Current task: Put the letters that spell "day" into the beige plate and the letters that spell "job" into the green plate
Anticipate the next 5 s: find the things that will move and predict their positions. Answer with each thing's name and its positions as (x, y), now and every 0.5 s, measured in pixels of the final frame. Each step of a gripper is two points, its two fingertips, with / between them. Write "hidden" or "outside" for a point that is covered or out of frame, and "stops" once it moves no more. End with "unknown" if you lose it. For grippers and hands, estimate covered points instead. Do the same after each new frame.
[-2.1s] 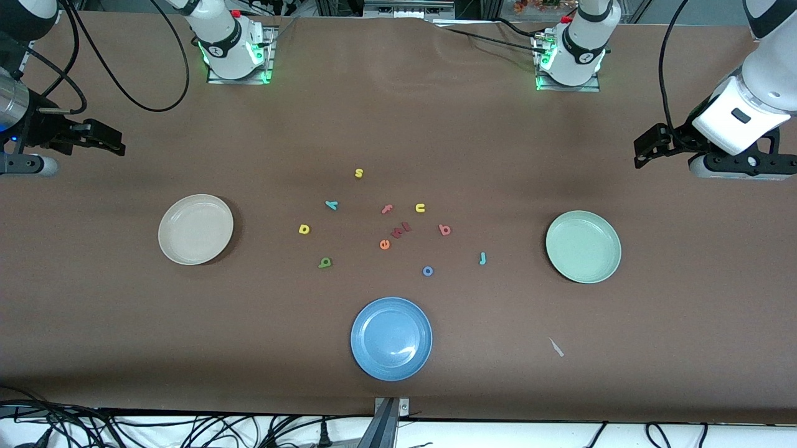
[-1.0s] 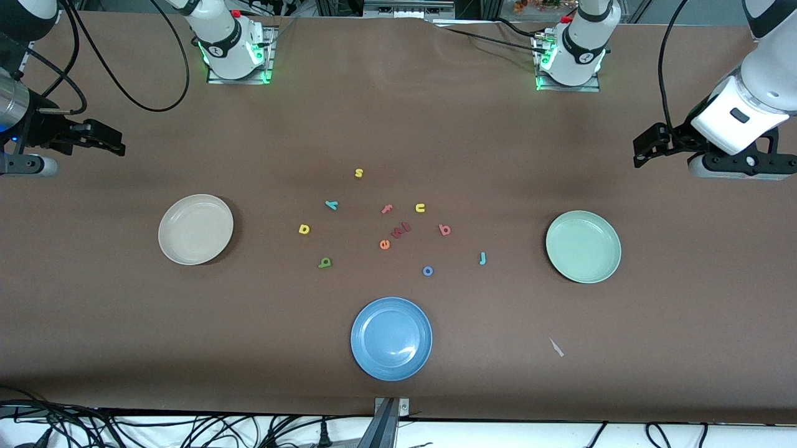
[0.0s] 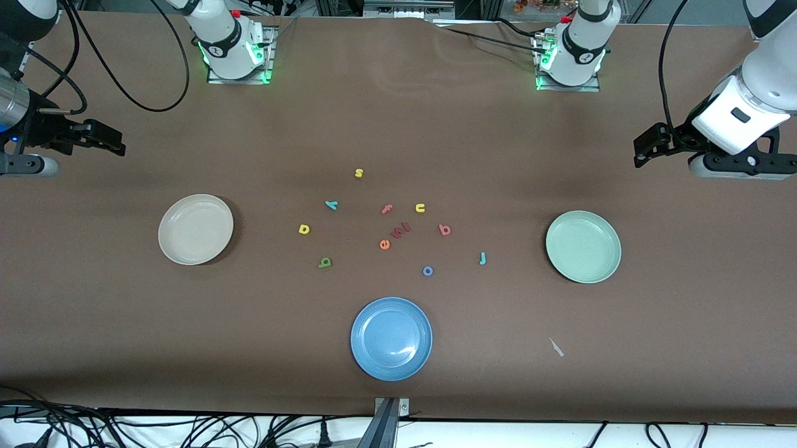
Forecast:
robot's left gripper: (638, 158)/(691, 158) (639, 158)/(691, 158) (639, 158)/(692, 158) (639, 158)/(692, 158) (639, 157)/(691, 157) (640, 157)/(692, 156) (640, 156)/(692, 156) (640, 155)/(692, 154) (640, 154)/(692, 154) (639, 154)/(691, 154) (618, 151)/(669, 153)
robot's right gripper: (74, 151)/(122, 151) (74, 151)/(122, 151) (74, 151)/(122, 151) (75, 151)/(123, 151) (75, 151)/(123, 151) (75, 151)/(123, 151) (75, 151)/(123, 151) (75, 151)/(123, 151) (76, 151)/(123, 152) (80, 149)/(128, 149) (115, 157)/(161, 153)

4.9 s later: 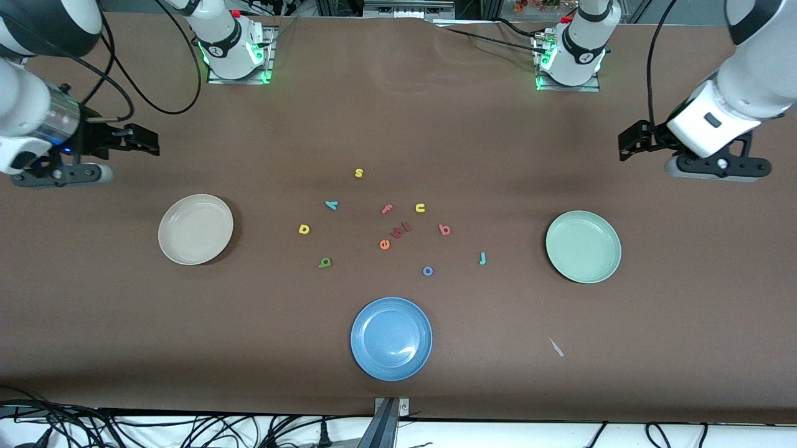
robot's left gripper: (623, 151)/(675, 153) (556, 158)/(601, 167) (504, 209)/(544, 215) (480, 237)/(514, 242) (471, 238)/(498, 242) (479, 241)/(498, 244) (480, 243)/(494, 245) (479, 248)/(493, 250) (485, 255)/(489, 255) (495, 255)/(499, 255) (571, 241)/(576, 241)
robot's right gripper: (110, 155)/(156, 151) (163, 186)/(205, 181) (241, 220)/(278, 222) (279, 224)/(311, 228) (283, 228)/(314, 233) (287, 231)/(315, 236) (292, 232)/(314, 235) (300, 232)/(308, 234) (298, 231)/(307, 233) (234, 239)/(244, 240) (191, 235)/(202, 235)

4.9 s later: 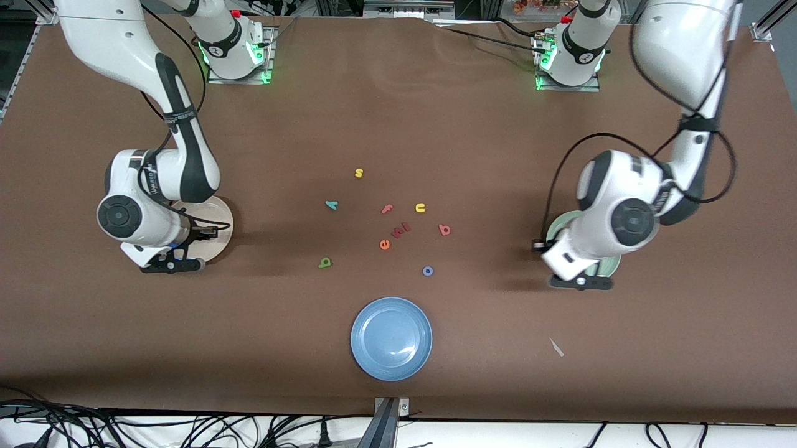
robot's left gripper: (550, 245)/(555, 245) (591, 230)/(595, 230) (576, 233)/(593, 233) (525, 232)/(561, 231) (460, 224)/(494, 217) (432, 229)/(463, 220) (433, 228)/(459, 220) (442, 226)/(450, 224) (452, 226)/(460, 224) (509, 220)/(519, 216) (571, 222)/(580, 219)
robot's right gripper: (196, 237)/(206, 237) (192, 232)/(220, 233) (235, 223)/(268, 215) (282, 222)/(308, 201) (305, 216)/(325, 193) (314, 214)/(330, 191) (323, 210)/(335, 192) (328, 206)/(333, 198) (329, 206)/(331, 202) (285, 221)/(288, 217) (214, 216)/(219, 213)

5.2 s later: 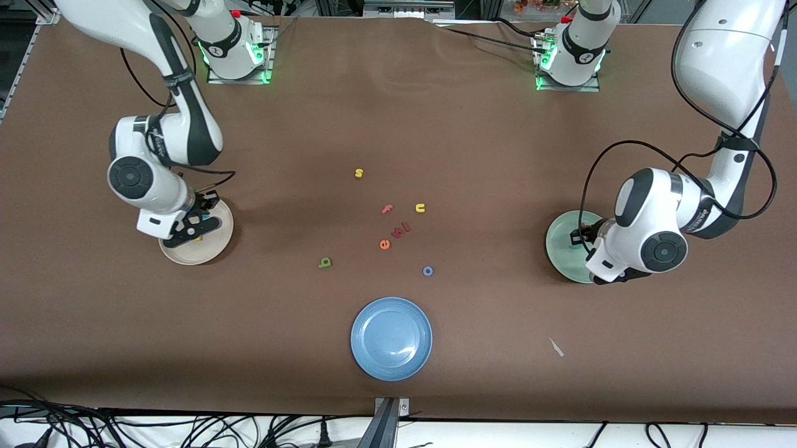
robot's left gripper: (586, 221)/(595, 219) (589, 224)/(598, 222) (576, 225)/(604, 220) (523, 224)/(560, 219) (453, 228)/(489, 225) (420, 247)/(455, 250) (412, 250)/(443, 256) (416, 261)/(444, 267) (422, 264)/(441, 269) (424, 267)/(441, 271) (429, 271)/(437, 273)
robot's right gripper: (201, 214)/(206, 212) (201, 222)/(222, 213) (248, 239)/(275, 217) (283, 251)/(299, 221) (307, 263)/(320, 233) (316, 274)/(326, 243) (322, 274)/(329, 251) (324, 271)/(328, 258) (324, 267)/(327, 258) (320, 262)/(323, 253) (262, 254)/(267, 245)

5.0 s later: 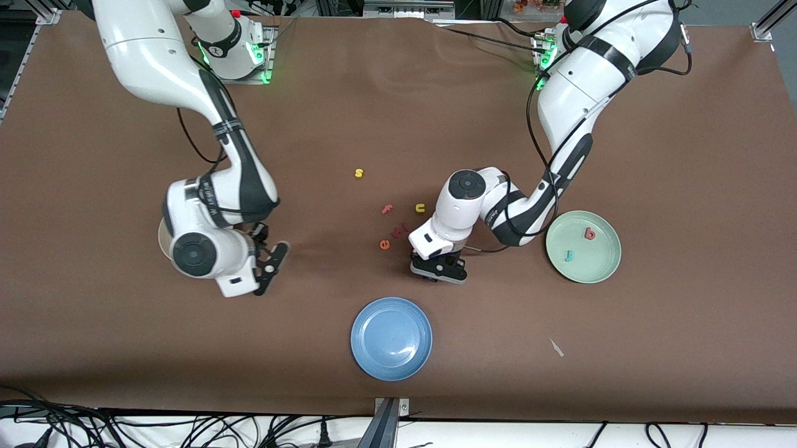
robot's left gripper: (429, 272)/(438, 273) (460, 264)/(469, 265) (536, 261)/(546, 265) (579, 244)/(588, 250) (572, 233)/(580, 238) (574, 226)/(585, 233) (571, 217)/(602, 233) (599, 201)/(641, 217) (638, 197)/(691, 213) (666, 190)/(722, 203) (652, 166)/(707, 166)
robot's right gripper: (258, 253)/(263, 244) (199, 234)/(207, 227) (188, 238)/(205, 223) (190, 246)/(218, 226) (199, 230)/(234, 218) (180, 191)/(220, 189) (110, 149)/(157, 148) (93, 142)/(141, 142) (76, 140)/(126, 141) (87, 146)/(133, 146) (94, 150)/(139, 150)

